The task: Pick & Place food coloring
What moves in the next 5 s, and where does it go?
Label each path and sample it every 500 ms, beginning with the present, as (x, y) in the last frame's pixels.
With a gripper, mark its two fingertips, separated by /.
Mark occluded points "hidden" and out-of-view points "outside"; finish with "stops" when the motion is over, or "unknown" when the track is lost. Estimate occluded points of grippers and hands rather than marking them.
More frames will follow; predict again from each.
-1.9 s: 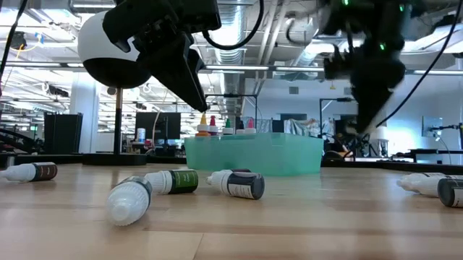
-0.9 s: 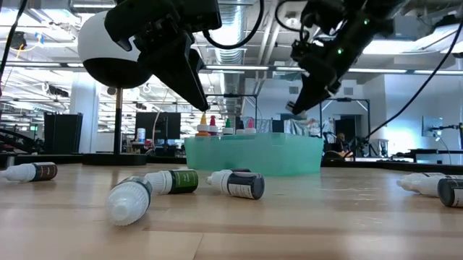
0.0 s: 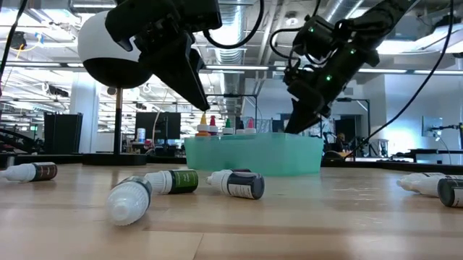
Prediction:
brown-label dropper bottle: (30, 172) (30, 172) (30, 172) (30, 172) (28, 172) (23, 174) stops
robot's left gripper: (207, 109)/(202, 106) (198, 114)/(191, 112) (111, 137)/(103, 131) (57, 135)/(54, 136) (45, 146)/(53, 151) (43, 164)/(52, 167) (39, 167)/(37, 165) (27, 162)/(13, 158) (14, 166)/outside (32, 167)/(8, 169) (8, 195)/outside
robot's right gripper: (284, 136)/(287, 136) (282, 132)/(286, 133) (295, 82)/(294, 88) (317, 49)/(306, 61) (326, 16)/(311, 33) stops

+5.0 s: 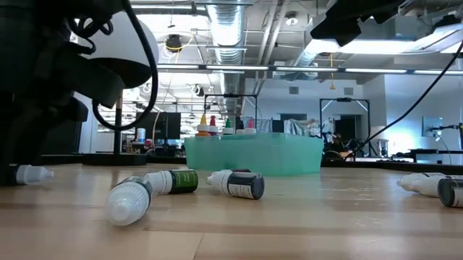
brown-label dropper bottle: (20, 175) (20, 175) (20, 175) (24, 174) (46, 170) (132, 126) (212, 99) (259, 104) (276, 123) hidden hidden
robot's left gripper: (8, 195)/outside (14, 195)/outside (13, 196)/outside (10, 197)/outside (39, 180)/(26, 183) (114, 145)/(108, 146) (230, 93)/(231, 94) (264, 93)/(267, 93) (272, 121)/(275, 122) (276, 114)/(285, 115) (263, 91)/(268, 87)
robot's right gripper: (327, 18)/(313, 35) (327, 18)/(313, 35) (329, 20)/(314, 37) (329, 20)/(314, 37) (329, 21)/(314, 37) (329, 21)/(314, 38) (333, 27)/(318, 43) (335, 31)/(319, 46) (335, 31)/(319, 46) (334, 31)/(319, 46) (360, 37)/(342, 57)

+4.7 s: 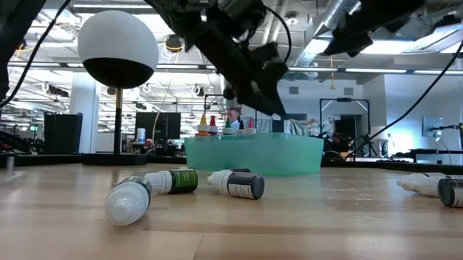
white-label dropper bottle: (424, 182) (424, 182) (424, 182) (424, 182) (424, 182) (422, 182) (420, 182) (418, 182) (411, 179) (396, 169) (334, 129)
robot's left gripper: (274, 113)/(284, 113) (237, 90)/(235, 80) (160, 76)/(141, 59) (144, 53)/(124, 41) (145, 54)/(127, 43) (145, 54)/(127, 43) (146, 55)/(128, 45) (147, 55)/(130, 45) stops
robot's right gripper: (342, 35)/(326, 51) (389, 52)/(364, 73) (425, 132)/(393, 139) (427, 170)/(403, 168) (424, 168)/(405, 167) (427, 172)/(402, 170) (431, 194)/(407, 189) (424, 193)/(410, 190) (418, 191)/(406, 188) (403, 180)/(392, 177) (337, 135)/(331, 134)

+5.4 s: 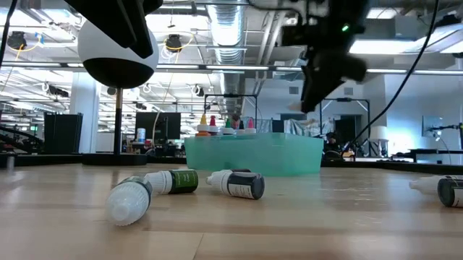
white-label dropper bottle: (302, 107) (284, 116) hidden hidden hidden hidden hidden hidden hidden hidden hidden
robot's left gripper: (148, 55)/(131, 46) (145, 58)/(128, 49) (145, 58)/(128, 49) (148, 58)/(132, 50) (162, 46)/(149, 33) (179, 66)/(176, 56) (179, 165)/(173, 169) (186, 187)/(185, 192) (167, 200)/(160, 207) (161, 202)/(153, 208) (160, 203)/(154, 207)
robot's right gripper: (304, 113)/(302, 110) (284, 121)/(285, 120) (286, 129)/(288, 129) (286, 129)/(291, 129) (299, 89)/(301, 93) (365, 34)/(357, 46) outside outside outside stops

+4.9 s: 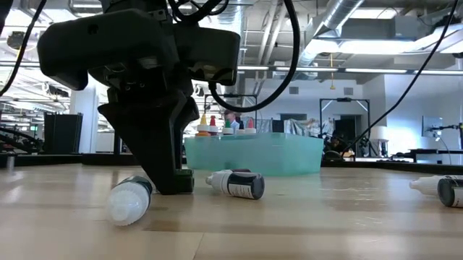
green-label dropper bottle: (166, 181) (178, 148) (227, 120) (276, 91) (285, 101) (290, 112) (292, 124) hidden hidden hidden hidden
robot's left gripper: (160, 204)/(155, 207) (184, 163)/(178, 164) (253, 85)/(253, 86) (279, 94)/(282, 95) (288, 103)/(292, 103) (292, 124)/(296, 125) (293, 125)/(297, 125) (291, 124)/(299, 124) (251, 115)/(254, 115) (229, 110)/(229, 110) (192, 101)/(188, 101)

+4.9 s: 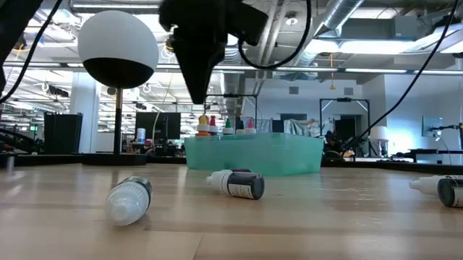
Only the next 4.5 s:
dark teal-label dropper bottle: (130, 201) (130, 201) (130, 201) (130, 201) (130, 201) (130, 201) (130, 201) (129, 201) (119, 201) (119, 199)
robot's left gripper: (197, 104)/(194, 104) (184, 82)/(173, 81) (188, 25)/(154, 7) (177, 123)/(147, 128) (169, 163)/(136, 172) (163, 164)/(111, 176) (169, 176)/(94, 200) (156, 207)/(82, 240) (144, 216)/(106, 233) (144, 216)/(122, 227)
robot's right gripper: outside outside outside outside outside outside outside outside (421, 13)/(405, 26) (422, 13)/(406, 25)

